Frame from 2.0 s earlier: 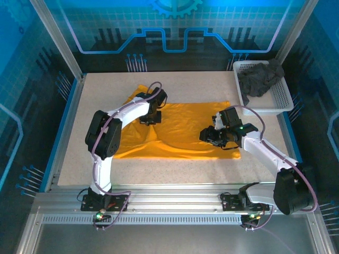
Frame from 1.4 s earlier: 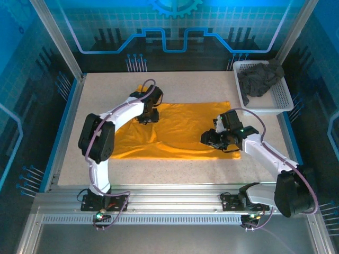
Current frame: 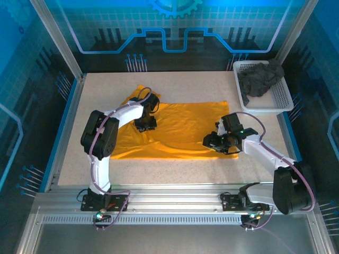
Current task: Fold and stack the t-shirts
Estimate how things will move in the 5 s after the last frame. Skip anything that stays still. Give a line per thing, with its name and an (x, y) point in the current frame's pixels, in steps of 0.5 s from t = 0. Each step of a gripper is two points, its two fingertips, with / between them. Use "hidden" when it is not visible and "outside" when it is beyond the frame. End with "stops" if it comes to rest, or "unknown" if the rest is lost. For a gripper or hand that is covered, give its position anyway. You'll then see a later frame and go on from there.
orange t-shirt: (169, 128) (169, 128) (169, 128) (169, 128) (169, 128) (163, 132) (157, 137) (155, 140) stops
robot's left gripper: (145, 131)/(149, 130) (148, 131)/(148, 131) (152, 128)/(152, 128) (149, 126)/(159, 124) (133, 140)/(136, 138) (123, 150)/(126, 147) (114, 157)/(116, 153) (119, 102)/(124, 96) (125, 96)/(128, 90) (124, 100)/(126, 94) (126, 100)/(127, 93)
robot's right gripper: (203, 144)/(208, 147) (203, 144)/(208, 147) (203, 145)/(208, 147) (203, 145)/(208, 147) (211, 151)/(214, 153) (204, 157)/(208, 158) (195, 165)/(201, 166) (201, 125)/(207, 127) (201, 121)/(208, 125) (203, 127)/(209, 131) (204, 130)/(210, 134)

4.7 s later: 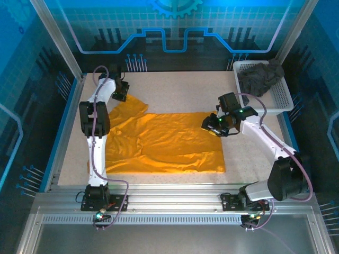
orange t-shirt: (155, 140) (155, 140) (155, 140) (155, 140) (155, 140) (155, 141) (155, 140) (156, 140) (157, 143) (157, 147) (157, 152)
robot's left gripper: (124, 99)/(126, 92) (127, 100)/(129, 93) (130, 104)/(132, 98) (129, 101)/(129, 101) (135, 99)/(135, 99) (134, 102)/(134, 102) (128, 91)/(129, 91) (124, 97)/(124, 97) (114, 118)/(114, 118) (102, 139)/(102, 139) (99, 150)/(99, 150)
robot's right gripper: (203, 128)/(209, 131) (204, 131)/(210, 134) (202, 127)/(208, 131) (203, 117)/(208, 120) (214, 109)/(219, 111) (213, 111)/(218, 113) (215, 113)/(215, 113) (213, 109)/(213, 109) (212, 117)/(212, 117) (220, 133)/(220, 133) (223, 139)/(223, 139)

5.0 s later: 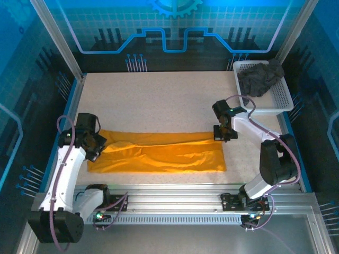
orange t-shirt: (157, 152) (157, 152) (157, 152) (157, 152) (158, 152) (158, 151) (158, 151) (159, 151) (164, 139) (169, 128) (170, 126)
robot's left gripper: (99, 150)/(99, 150) (102, 165)/(103, 165) (104, 167)/(104, 167) (105, 166)/(105, 166) (114, 163)/(114, 163) (125, 154)/(125, 154) (107, 171)/(114, 163) (114, 152)/(119, 146) (127, 137)/(131, 131) (133, 124)/(139, 117) (142, 130)/(150, 125)
robot's right gripper: (223, 139)/(223, 139) (223, 144)/(224, 144) (222, 144)/(228, 145) (216, 141)/(220, 142) (210, 138)/(214, 139) (223, 124)/(226, 126) (207, 132)/(211, 133) (201, 141)/(205, 142) (205, 130)/(209, 131) (204, 111)/(212, 114) (197, 111)/(206, 114)

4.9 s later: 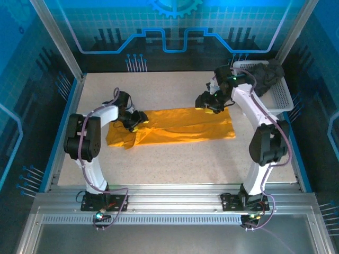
robot's left gripper: (140, 128)/(147, 123) (151, 142)/(158, 138) (137, 134)/(143, 128) (119, 136)/(124, 131) (123, 135)/(125, 133) (123, 133)/(123, 132) (123, 134)/(124, 133) (124, 136)/(124, 135) (121, 125)/(121, 125) (122, 125)/(122, 125) (121, 136)/(124, 134)
robot's right gripper: (197, 108)/(205, 111) (200, 117)/(208, 121) (194, 124)/(202, 126) (181, 128)/(189, 130) (181, 128)/(188, 130) (180, 128)/(187, 130) (180, 128)/(187, 130) (180, 129)/(188, 130) (180, 129)/(188, 130) (182, 130)/(189, 132) (183, 131)/(190, 133)

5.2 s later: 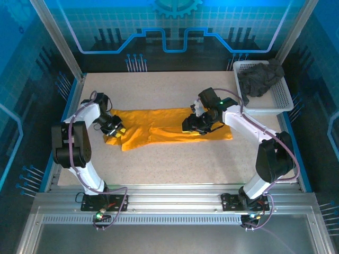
orange t-shirt: (167, 126) (167, 126) (167, 126) (167, 125) (166, 125) (166, 125) (174, 126) (181, 127) stops
robot's left gripper: (121, 135)/(123, 132) (124, 132)/(124, 132) (122, 129)/(122, 128) (117, 117)/(117, 117) (114, 121)/(115, 119) (118, 122)/(122, 118) (135, 118)/(138, 115) (174, 92)/(176, 88) (169, 91)/(174, 82) (152, 170)/(160, 163) (162, 178)/(167, 175)
robot's right gripper: (183, 131)/(190, 133) (183, 132)/(190, 134) (183, 132)/(191, 134) (184, 132)/(191, 134) (189, 131)/(196, 133) (208, 120)/(212, 121) (212, 135)/(215, 135) (189, 163)/(193, 163) (184, 152)/(192, 154) (204, 173)/(212, 176) (203, 175)/(207, 176)

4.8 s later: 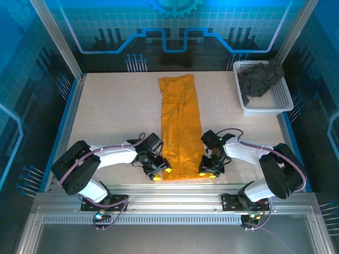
orange t-shirt: (182, 128) (182, 128) (182, 128) (182, 128) (181, 117) (181, 110) (180, 108) (180, 108) (180, 108) (180, 106) (182, 125)
robot's left gripper: (161, 178)/(169, 172) (164, 177)/(164, 177) (164, 177)/(171, 173) (169, 177)/(170, 177) (171, 156)/(171, 156) (169, 119)/(169, 119) (171, 111)/(172, 109) (158, 125)/(165, 116) (163, 146)/(167, 139) (169, 134)/(169, 134) (167, 150)/(167, 150)
robot's right gripper: (201, 174)/(208, 176) (202, 173)/(203, 173) (202, 172)/(202, 172) (201, 172)/(202, 172) (198, 153)/(199, 153) (193, 114)/(193, 115) (191, 112)/(192, 112) (197, 113)/(207, 118) (198, 137)/(204, 141) (197, 135)/(198, 136) (196, 150)/(197, 151)

